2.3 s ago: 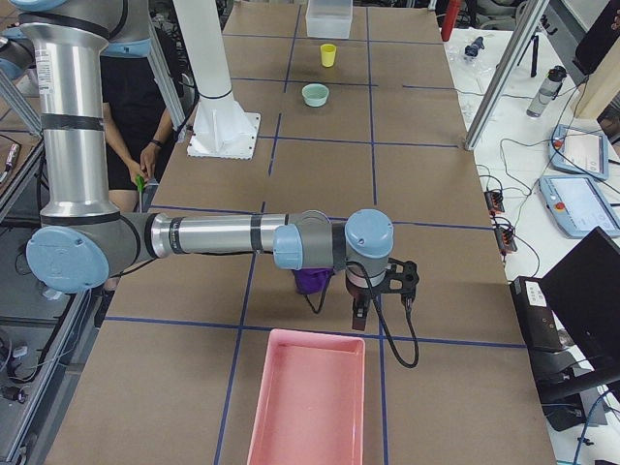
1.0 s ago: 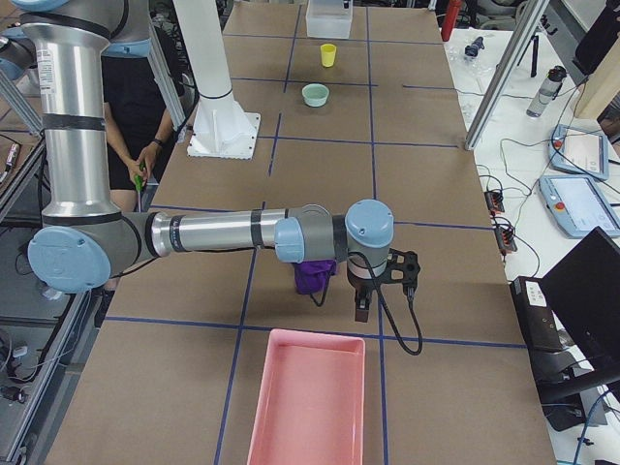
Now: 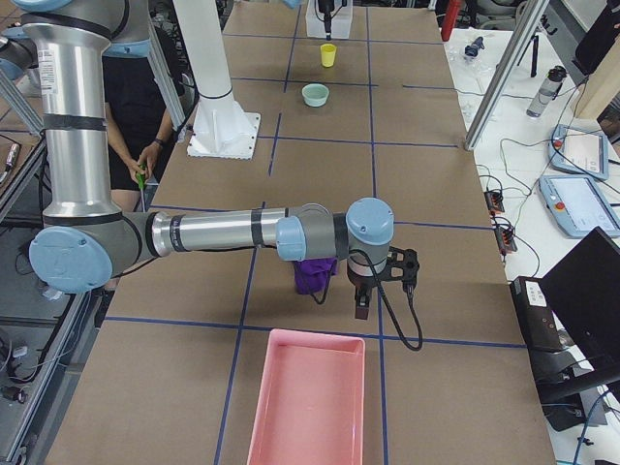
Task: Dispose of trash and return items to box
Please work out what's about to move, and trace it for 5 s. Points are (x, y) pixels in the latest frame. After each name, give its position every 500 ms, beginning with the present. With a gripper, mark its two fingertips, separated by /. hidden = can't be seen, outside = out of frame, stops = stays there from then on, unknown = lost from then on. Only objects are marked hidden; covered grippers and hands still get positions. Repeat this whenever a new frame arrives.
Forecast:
yellow cup: (328, 55) (328, 55) (328, 55) (329, 55) (330, 52) (333, 43) (343, 29) (356, 14) hidden hidden hidden
robot's left gripper: (329, 37)/(328, 43) (328, 43)/(327, 49) (326, 47)/(326, 52) (327, 51)/(327, 54) (329, 52)/(329, 52) (332, 42)/(332, 42) (341, 28)/(341, 28) (359, 7)/(359, 8) outside outside outside
robot's right gripper: (365, 279)/(362, 313) (365, 280)/(362, 313) (364, 280)/(362, 314) (365, 279)/(362, 312) (366, 274)/(364, 308) (369, 251)/(368, 283) (359, 231)/(357, 261) (332, 239)/(330, 266) (323, 255)/(323, 281) (323, 256)/(323, 281) (322, 257)/(323, 276)

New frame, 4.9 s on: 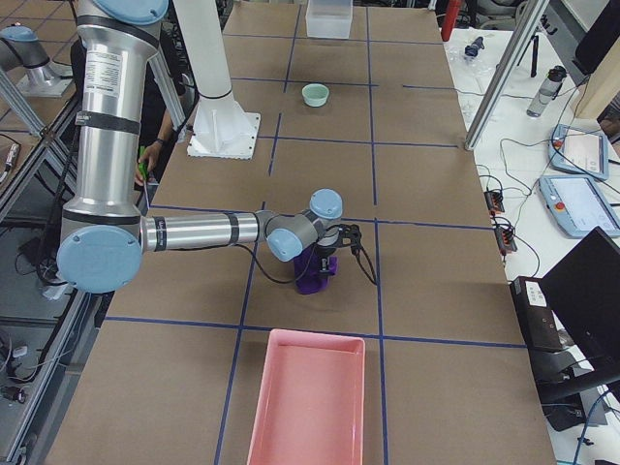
purple cloth: (312, 266) (316, 261) (320, 256) (328, 244) (338, 232) (344, 230) (346, 231) (345, 251) (340, 294) (334, 337) (324, 375)
robot's left gripper: outside outside outside outside (331, 10)/(331, 10) (328, 17)/(328, 17) (331, 16)/(330, 18) (339, 5)/(334, 12) outside/(345, 4) (346, 18)/(346, 25) (339, 45)/(340, 50)
robot's right gripper: (322, 255)/(323, 277) (323, 262)/(323, 265) (328, 237)/(328, 238) (339, 204)/(339, 206) (348, 200)/(347, 201) (353, 202)/(353, 203) (354, 204)/(354, 205) (353, 210)/(353, 211) (350, 241)/(351, 243) (342, 314)/(343, 315) (326, 378)/(327, 380)

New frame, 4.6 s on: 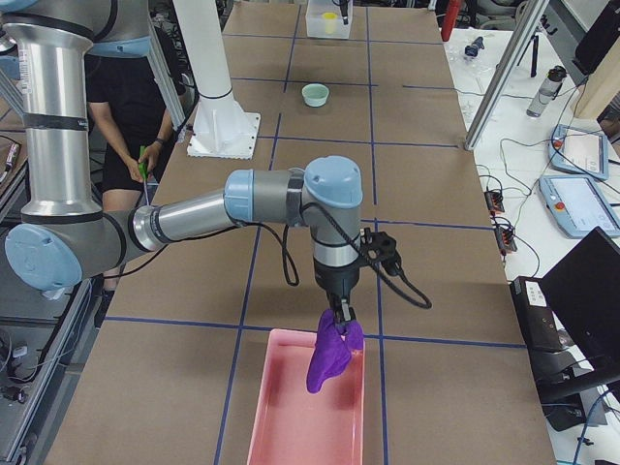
purple cloth: (332, 350) (320, 385) (309, 417) stops
mint green bowl: (315, 95) (315, 95) (315, 95) (315, 95) (315, 95) (317, 94) (322, 86) (338, 56) (355, 27) hidden hidden
robot's left gripper: (343, 27)/(343, 32) (338, 52)/(339, 57) (332, 67)/(334, 71) (321, 79)/(323, 85) (314, 87)/(315, 94) (314, 93)/(315, 95) (317, 83)/(317, 83) (334, 58)/(334, 58) (356, 21)/(356, 21) outside outside
robot's right gripper: (335, 336)/(336, 337) (323, 386)/(324, 389) (322, 365)/(324, 395) (329, 342)/(330, 384) (334, 329)/(337, 368) (339, 321)/(342, 360) (344, 310)/(348, 347) (345, 302)/(348, 338) (349, 290)/(351, 325) stops

